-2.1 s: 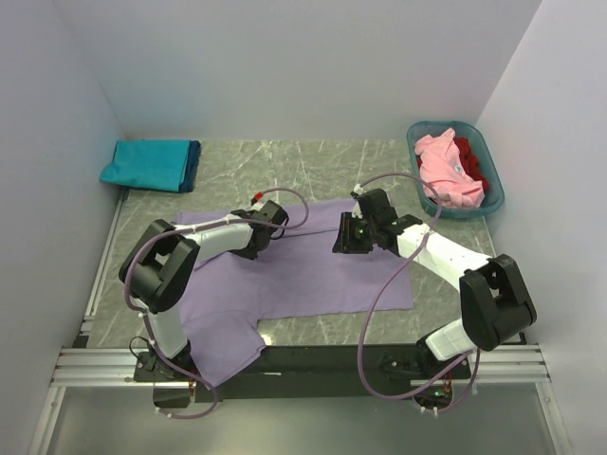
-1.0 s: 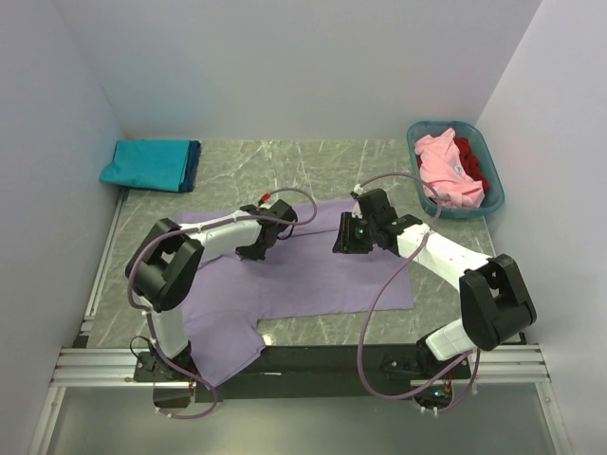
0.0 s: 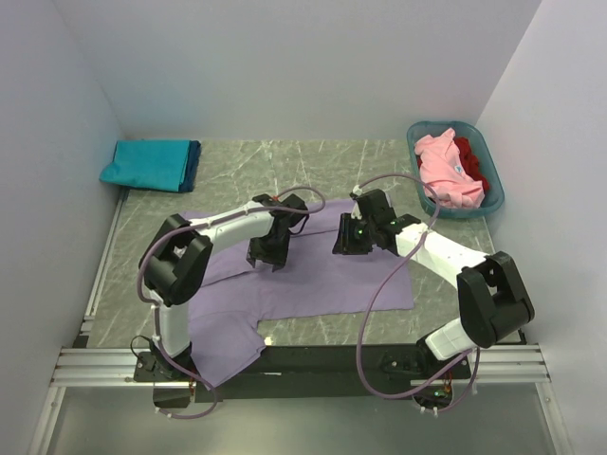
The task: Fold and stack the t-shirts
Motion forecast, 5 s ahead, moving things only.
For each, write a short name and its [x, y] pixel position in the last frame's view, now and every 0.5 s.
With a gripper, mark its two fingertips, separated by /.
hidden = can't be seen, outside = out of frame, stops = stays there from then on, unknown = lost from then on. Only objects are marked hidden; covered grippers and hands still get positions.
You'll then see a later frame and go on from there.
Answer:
robot's left gripper: [256, 266]/[273, 270] [207, 240]/[229, 230] [188, 283]/[214, 263] [196, 279]/[219, 260] [206, 279]/[226, 260] [183, 264]/[201, 244] [190, 281]/[206, 263] [195, 288]/[207, 273] [198, 287]/[208, 273] [199, 287]/[208, 274] [203, 283]/[204, 283]
robot's right gripper: [334, 251]/[341, 251] [342, 230]/[349, 232] [337, 235]/[343, 236] [337, 238]/[342, 239] [336, 238]/[342, 240] [336, 239]/[341, 240] [282, 248]/[286, 249] [261, 265]/[265, 266] stops

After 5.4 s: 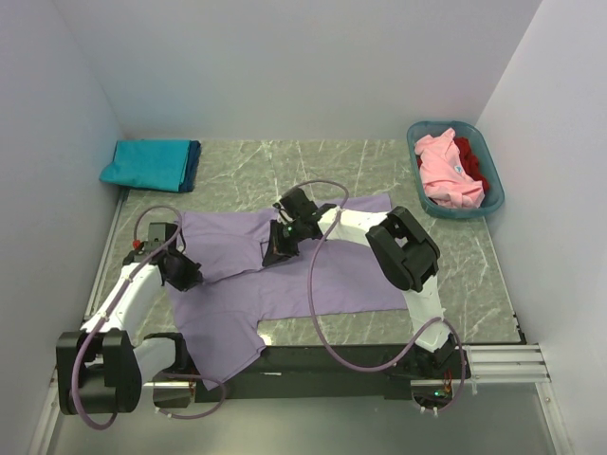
robot's left gripper: [201, 280]/[201, 280] [198, 278]/[199, 278] [197, 284]/[203, 277] [180, 244]/[192, 230] [187, 227]/[193, 221] [180, 228]/[187, 219] [168, 224]/[183, 205] [169, 233]/[191, 214] stops
robot's right gripper: [264, 265]/[264, 265] [263, 263]/[263, 263] [266, 265]/[267, 265] [311, 216]/[316, 218] [353, 204]/[357, 207] [360, 201]/[363, 204] [379, 203]/[383, 206] [389, 214]/[392, 218] [388, 214]/[391, 218] [390, 219]/[390, 219] [392, 219]/[392, 219]

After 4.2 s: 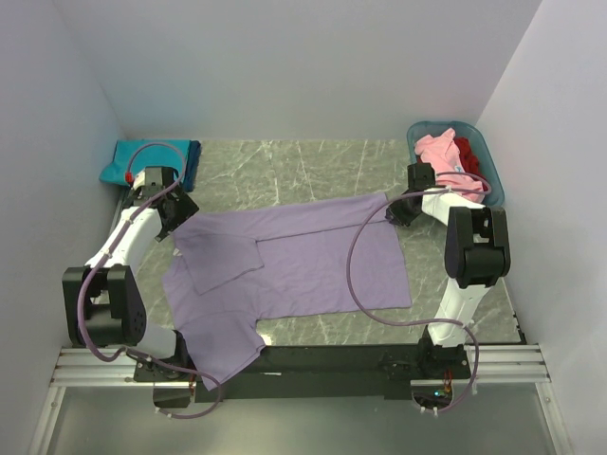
purple t-shirt: [277, 273] [277, 273] [277, 273] [277, 273] [277, 270] [278, 254] [278, 251] stops
robot's left gripper: [168, 232]/[190, 214] [168, 232]/[191, 214] [168, 235]/[191, 217] [190, 240]/[215, 226] [202, 244]/[226, 232] [213, 218]/[236, 207] [207, 208]/[232, 195] [168, 263]/[190, 243] [170, 285]/[184, 270] [175, 285]/[182, 278] [178, 279]/[178, 279]
robot's right gripper: [389, 217]/[391, 220] [392, 220]/[392, 220] [393, 221]/[397, 224] [348, 203]/[354, 205] [339, 215]/[346, 216] [346, 195]/[353, 197] [359, 186]/[366, 189] [360, 226]/[369, 228] [370, 259]/[379, 261] [378, 261]/[387, 263] [396, 276]/[404, 279]

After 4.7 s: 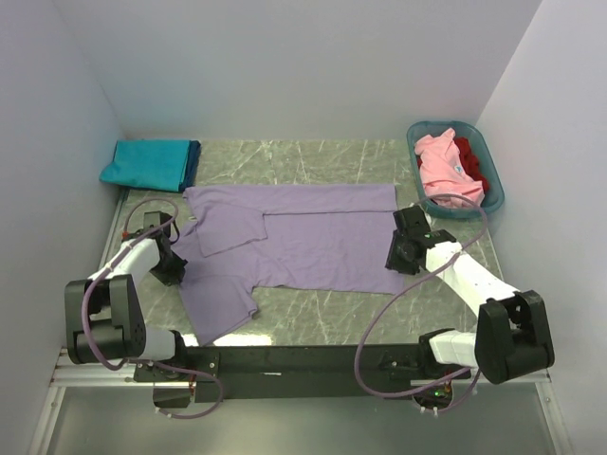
purple t-shirt: [279, 246] [279, 246] [279, 246] [279, 245] [278, 240] [278, 234] [281, 229] stops
robot's left gripper: [179, 281]/[179, 281] [177, 277]/[177, 277] [176, 276]/[176, 276] [175, 274]/[175, 274] [169, 264]/[169, 264] [170, 242]/[170, 242] [177, 229]/[177, 229] [178, 226]/[178, 226] [180, 223]/[180, 223] [164, 226]/[183, 205] [179, 264]/[201, 245]
robot's right gripper: [390, 268]/[398, 270] [399, 278]/[407, 282] [396, 288]/[406, 293] [398, 292]/[398, 292] [402, 286]/[402, 286] [405, 245]/[405, 245] [404, 239]/[404, 239] [401, 230]/[401, 230] [400, 230]/[401, 230] [398, 221]/[409, 227] [377, 230]/[390, 235]

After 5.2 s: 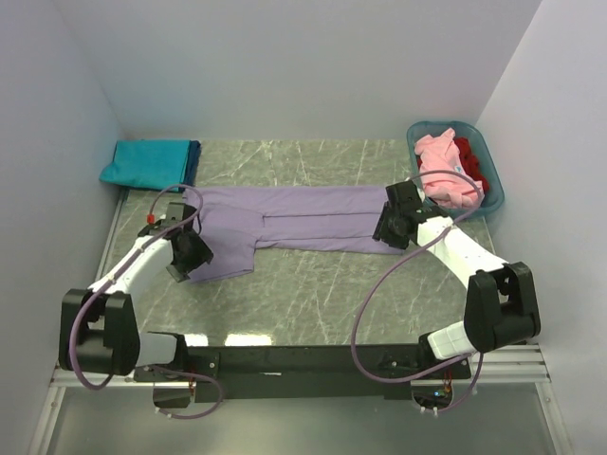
purple t-shirt: [282, 227] [282, 227] [289, 220] [291, 218] [291, 218] [291, 218] [291, 218] [291, 218] [291, 218] [291, 218] [296, 228]
robot's left gripper: [189, 276]/[207, 263] [203, 277]/[212, 271] [207, 231]/[207, 231] [219, 195]/[219, 195] [225, 182]/[225, 182] [212, 189]/[235, 177] [160, 240]/[181, 216] [169, 259]/[186, 235] [173, 257]/[185, 240] [175, 251]/[181, 243] [174, 254]/[174, 254]
robot's right gripper: [377, 239]/[390, 243] [375, 244]/[387, 249] [374, 246]/[386, 250] [374, 247]/[385, 250] [374, 248]/[385, 251] [377, 246]/[389, 250] [390, 249]/[403, 260] [392, 243]/[403, 256] [393, 243]/[401, 253] [396, 247]/[399, 250] [407, 253]/[407, 253]

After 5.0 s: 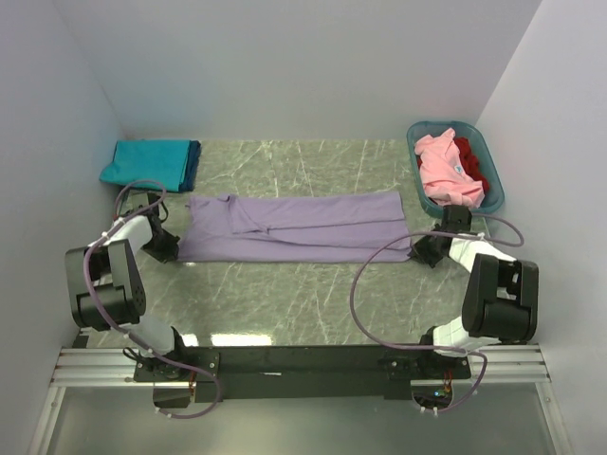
purple t-shirt: [297, 228] [302, 246] stops
robot's left gripper: [174, 258]/[174, 258] [169, 283]/[172, 279] [146, 281]/[165, 252] [151, 263]/[175, 238] [153, 261]/[178, 236] stops
robot's right gripper: [411, 255]/[411, 255] [418, 268]/[419, 269] [422, 260]/[428, 267] [399, 262]/[404, 264] [395, 262]/[400, 263] [392, 251]/[396, 253] [386, 233]/[397, 237] [401, 251]/[416, 268] [397, 242]/[410, 260] [393, 240]/[405, 258] [392, 232]/[403, 250]

